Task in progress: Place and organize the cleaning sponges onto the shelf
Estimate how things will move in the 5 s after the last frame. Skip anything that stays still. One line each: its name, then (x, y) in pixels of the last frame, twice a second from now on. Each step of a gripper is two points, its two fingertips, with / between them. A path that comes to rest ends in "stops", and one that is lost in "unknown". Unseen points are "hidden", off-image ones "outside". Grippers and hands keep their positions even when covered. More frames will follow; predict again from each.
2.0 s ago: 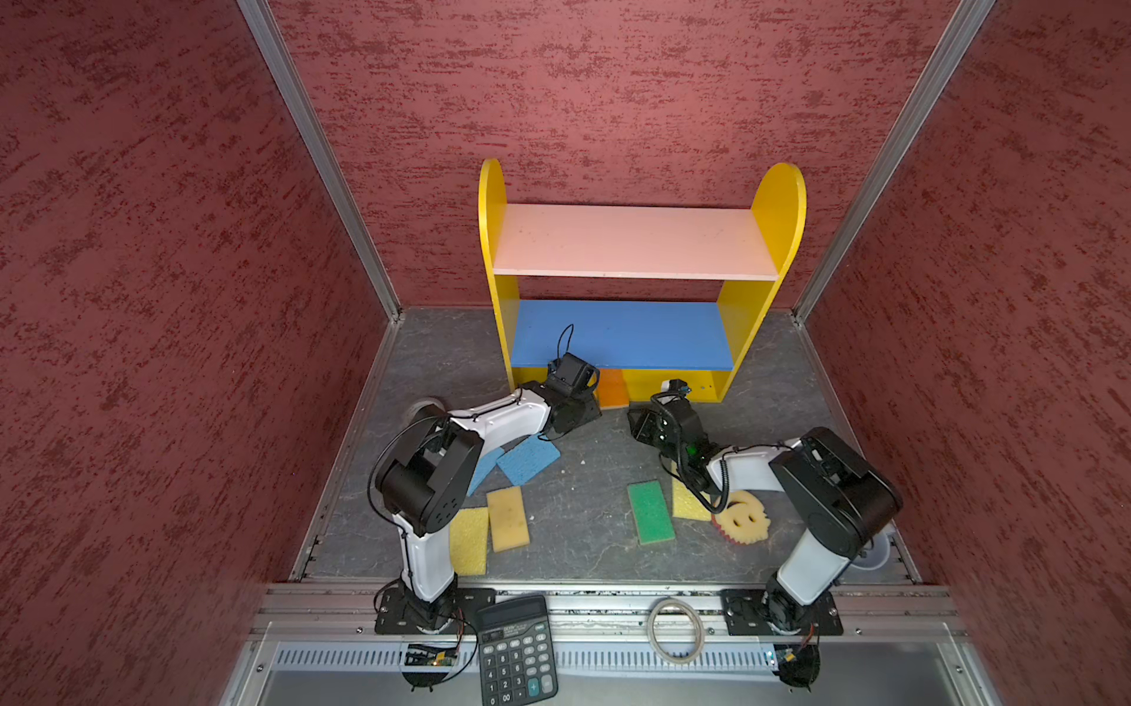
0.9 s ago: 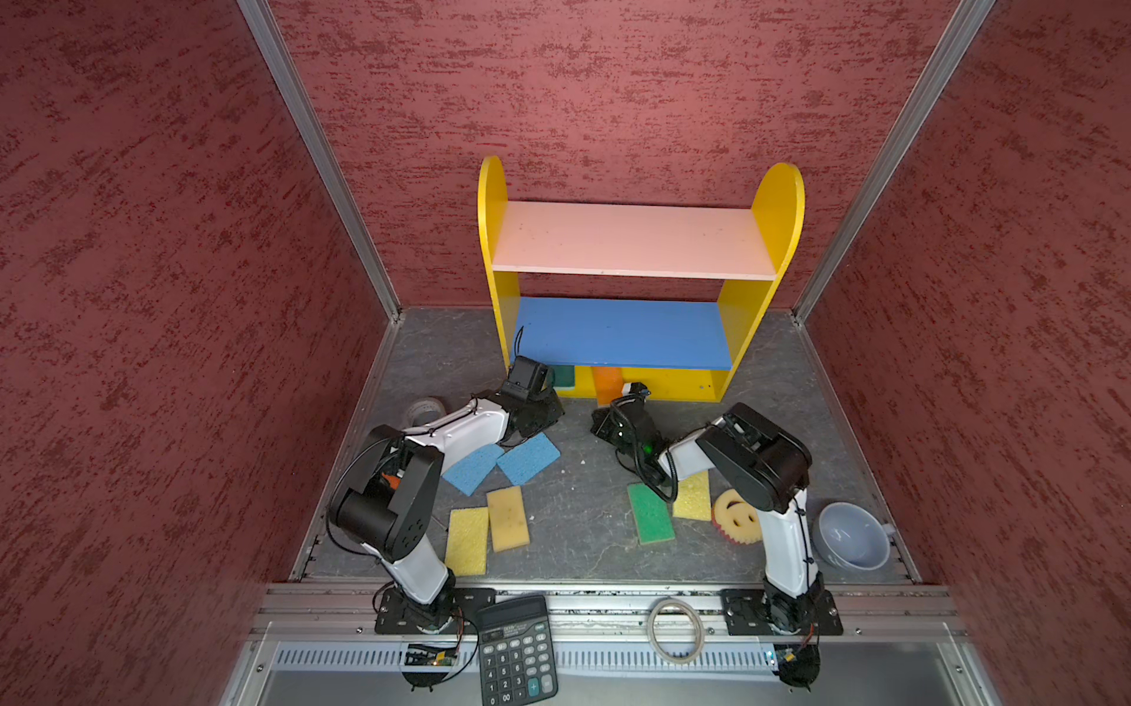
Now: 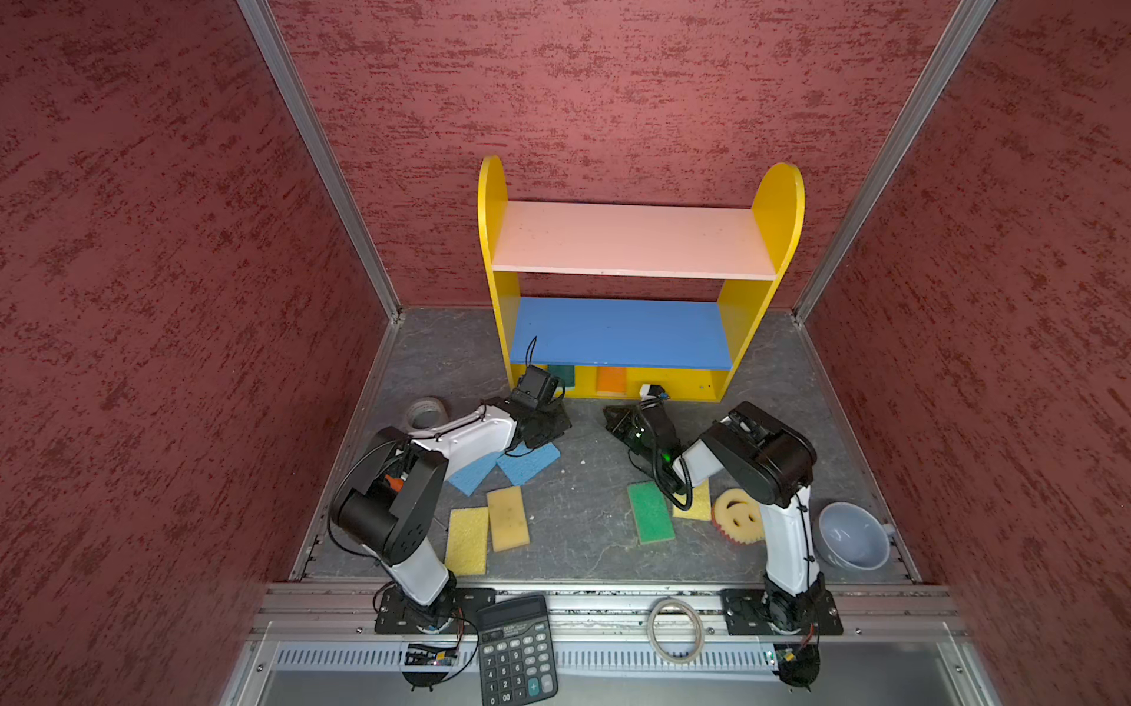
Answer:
robot's left gripper: (562, 427)/(563, 427) (565, 432)/(565, 431) (565, 432)/(566, 432) (563, 435)/(564, 435) (564, 437)/(565, 437) (564, 438)/(565, 437) (566, 439)/(567, 438) (568, 441)/(569, 441) (564, 419)/(564, 418) (537, 422)/(539, 421) (534, 440)/(535, 439)
robot's right gripper: (608, 409)/(608, 409) (617, 405)/(617, 405) (622, 408)/(622, 408) (625, 398)/(625, 398) (627, 394)/(627, 394) (629, 392)/(629, 392) (630, 389)/(630, 389) (635, 387)/(635, 387) (640, 397)/(640, 397) (638, 395)/(638, 395) (634, 387)/(634, 387)

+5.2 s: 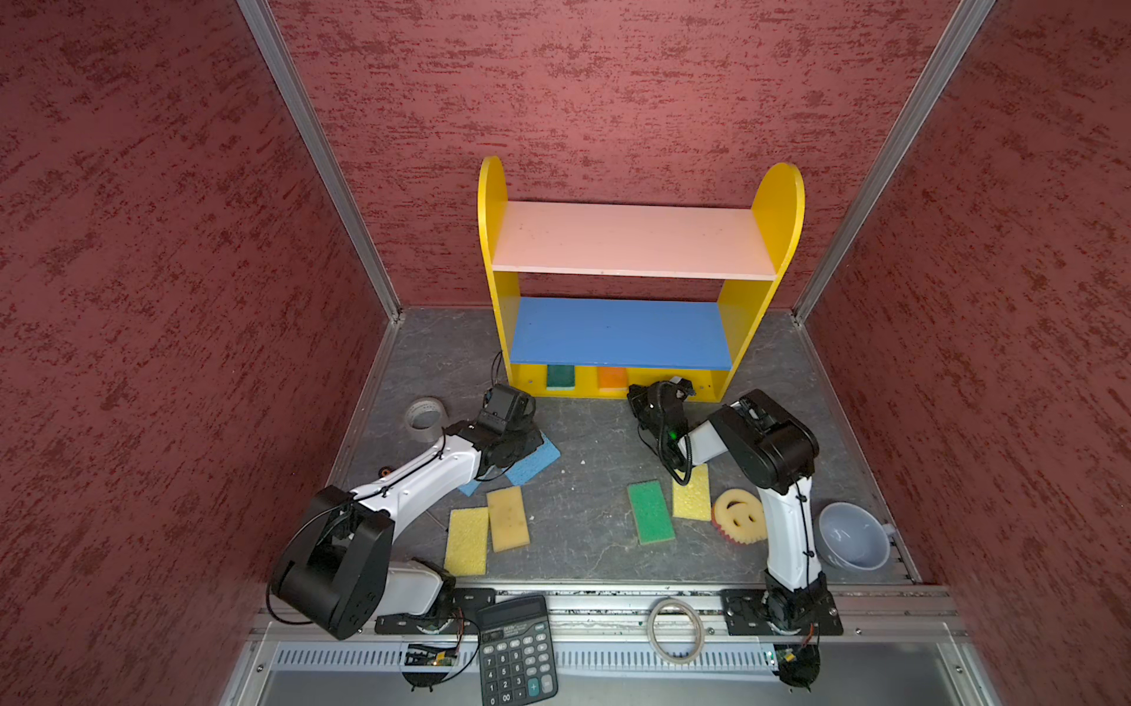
bright green sponge: (650, 512) (650, 512) (650, 512) (650, 512) (650, 512) (650, 512) (650, 512) (650, 512) (651, 513) (647, 507) (642, 478)
blue sponge: (528, 459) (528, 459) (528, 459) (528, 459) (528, 459) (528, 459) (530, 458) (548, 450) stops
robot's left gripper: (531, 441)/(533, 439) (534, 441)/(536, 440) (534, 442)/(536, 441) (535, 445)/(537, 443) (526, 439)/(539, 431) (506, 451)/(527, 440) (507, 464)/(526, 453) (548, 439)/(565, 431) (491, 382)/(513, 371) (475, 384)/(498, 370) (523, 417)/(545, 406)
robot's right gripper: (635, 386)/(635, 386) (632, 384)/(632, 384) (632, 385)/(632, 385) (629, 386)/(629, 386) (634, 400)/(635, 401) (620, 408)/(631, 415) (631, 430)/(644, 434) (640, 449)/(659, 452) (645, 494)/(664, 494) (646, 496)/(661, 495) (639, 454)/(639, 454)

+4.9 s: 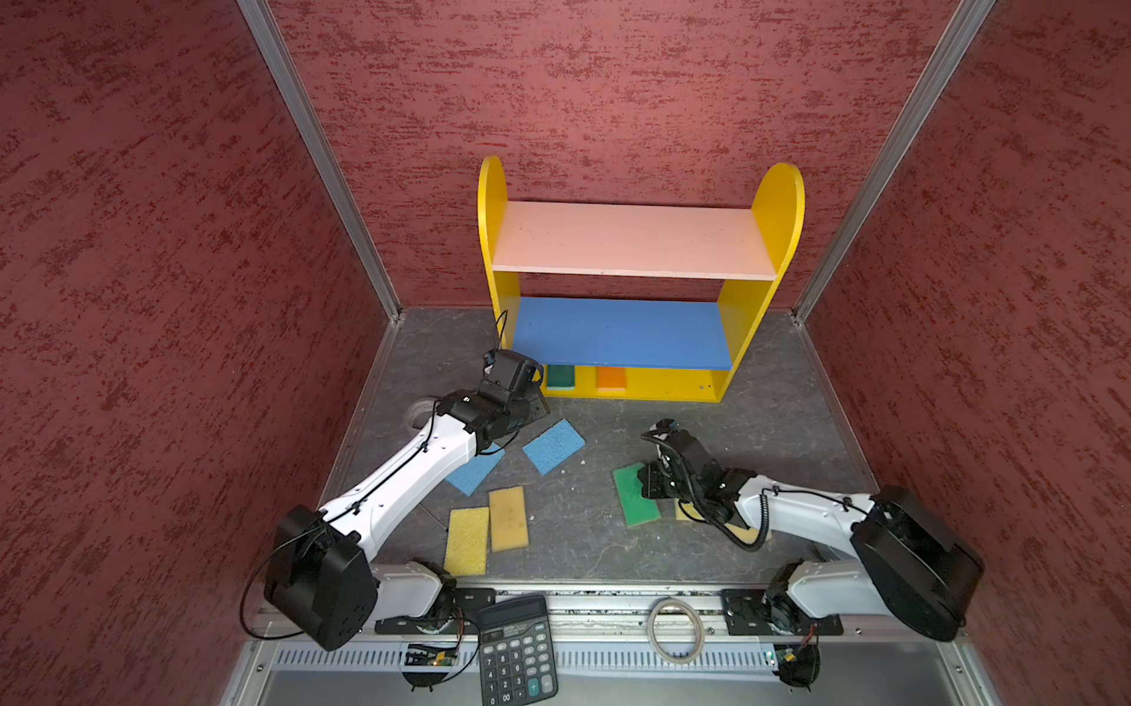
bright green sponge: (636, 494) (657, 433) (661, 408) (659, 409) (658, 408) (657, 404) (658, 395) (659, 383) stops
robot's left gripper: (521, 411)/(543, 400) (520, 430)/(541, 418) (513, 444)/(536, 431) (514, 445)/(538, 431) (518, 447)/(541, 433) (518, 448)/(542, 434) (519, 451)/(543, 437) (520, 447)/(544, 433) (525, 437)/(547, 425) stops
robot's right gripper: (639, 475)/(639, 475) (663, 410)/(663, 410) (666, 384)/(680, 386) (651, 425)/(651, 425) (657, 439)/(657, 439) (657, 429)/(657, 429) (657, 422)/(657, 422) (665, 401)/(666, 401) (683, 405)/(685, 407) (692, 386)/(701, 395) (686, 388)/(696, 400)

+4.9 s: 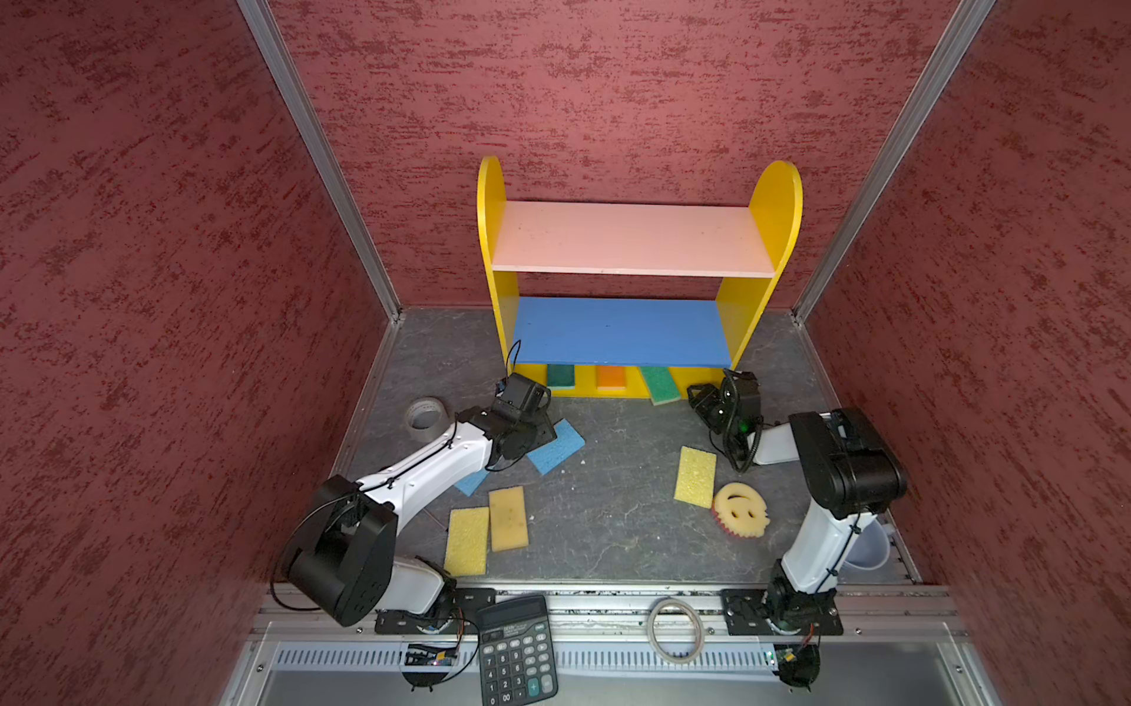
robot's right gripper: (687, 388)/(697, 400) (685, 390)/(692, 399) (662, 396)/(673, 407) (651, 395)/(665, 408) (644, 395)/(653, 408) (656, 395)/(662, 410) (670, 393)/(673, 403) (669, 397)/(669, 399) (669, 398)/(669, 398) (670, 389)/(670, 389) (669, 381)/(669, 384)

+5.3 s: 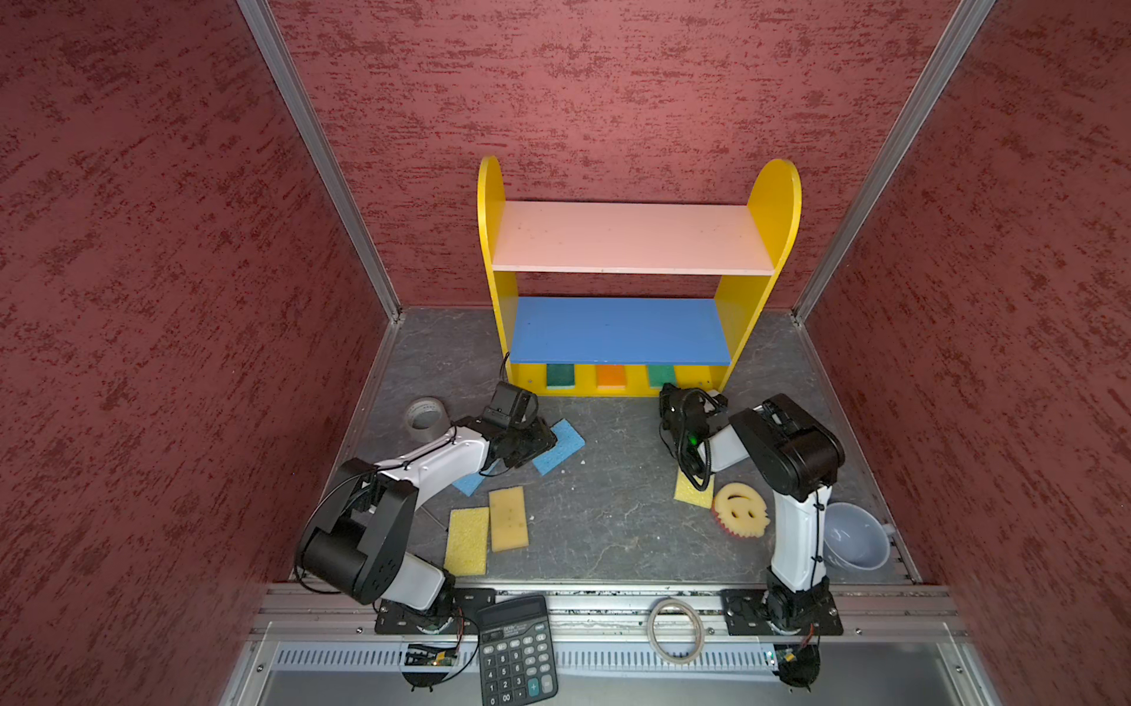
blue sponge: (553, 447) (553, 447) (553, 447) (553, 447) (557, 446) (568, 443) stops
robot's left gripper: (537, 451)/(556, 439) (535, 451)/(554, 439) (529, 443)/(550, 431) (513, 433)/(536, 420) (519, 446)/(542, 434) (527, 451)/(549, 440) (564, 467)/(585, 458) (543, 447)/(561, 437) (547, 457)/(564, 447) stops
robot's right gripper: (669, 385)/(669, 389) (672, 392)/(672, 398) (676, 394)/(677, 398) (672, 404)/(677, 414) (683, 429)/(698, 437) (612, 449)/(629, 455) (601, 445)/(617, 453) (590, 430)/(605, 438) (574, 417)/(589, 425) (571, 440)/(583, 443) (592, 446)/(610, 450)

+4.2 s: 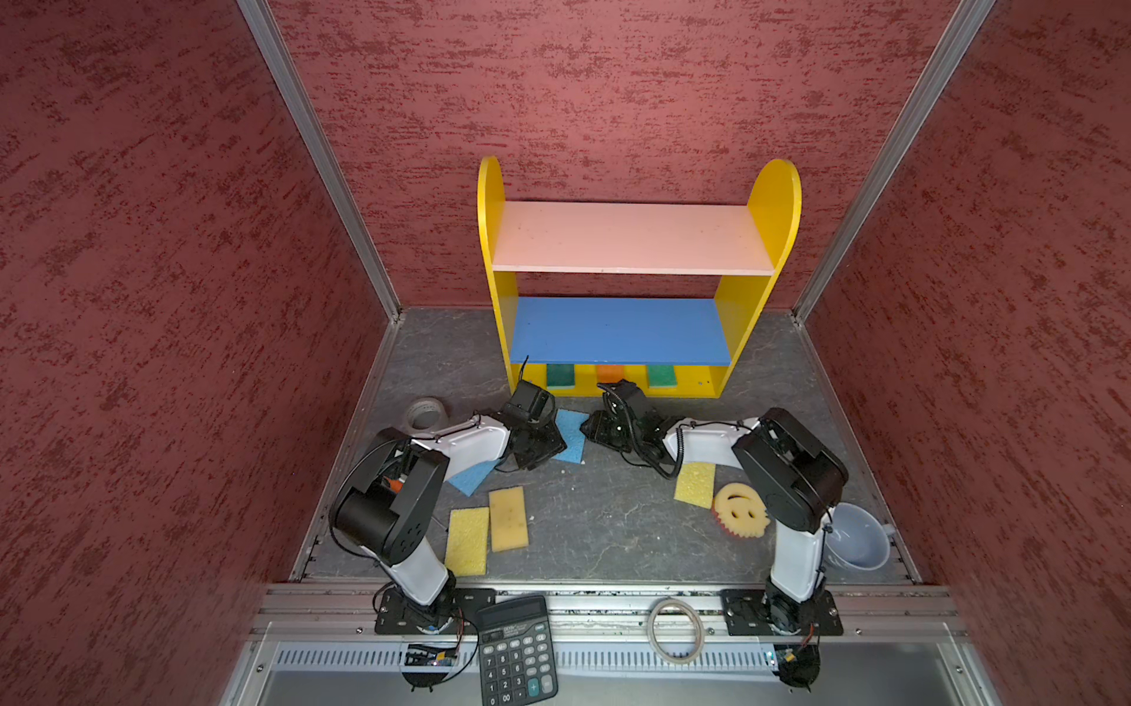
yellow rectangular sponge: (696, 477) (696, 477) (696, 477) (675, 470) (640, 459) (611, 450) (611, 445) (609, 419) (581, 362) (557, 319) (551, 327)
robot's left gripper: (549, 457)/(566, 447) (562, 463)/(580, 453) (540, 442)/(560, 431) (547, 453)/(568, 443) (558, 451)/(579, 442) (564, 448)/(584, 439) (564, 448)/(584, 439) (548, 414)/(568, 404) (513, 395)/(535, 382) (491, 410)/(515, 395) (489, 415)/(512, 400)
robot's right gripper: (580, 428)/(594, 434) (571, 438)/(584, 442) (626, 445)/(649, 450) (679, 476)/(703, 484) (603, 446)/(625, 451) (620, 439)/(635, 443) (623, 451)/(623, 451) (627, 418)/(627, 418) (595, 341)/(595, 341) (573, 323)/(573, 323) (569, 330)/(569, 330)

